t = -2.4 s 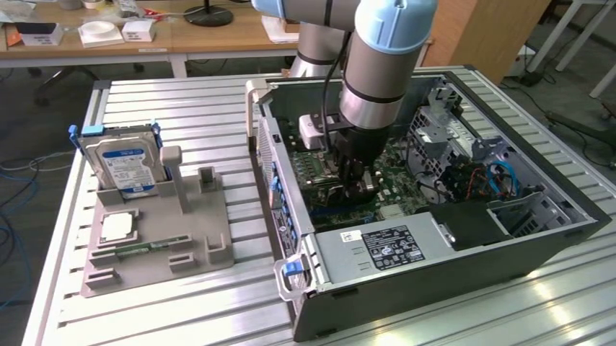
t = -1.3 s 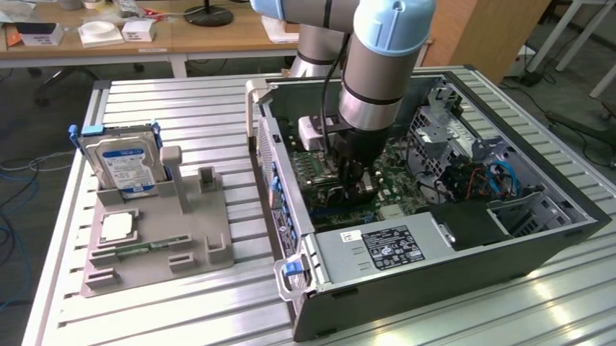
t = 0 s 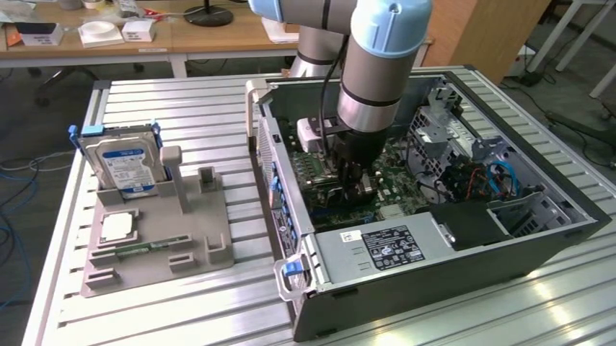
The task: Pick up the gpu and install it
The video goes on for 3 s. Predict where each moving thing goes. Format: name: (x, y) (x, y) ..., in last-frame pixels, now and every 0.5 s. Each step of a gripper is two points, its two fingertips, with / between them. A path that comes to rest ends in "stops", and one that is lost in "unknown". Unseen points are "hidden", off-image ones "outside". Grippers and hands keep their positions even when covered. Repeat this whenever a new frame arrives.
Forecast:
gripper: (341, 198)/(344, 205) (341, 198)/(344, 205) (340, 194)/(343, 202) (341, 187)/(345, 197) (343, 179)/(348, 189) (344, 182)/(346, 186) (345, 184)/(345, 184)

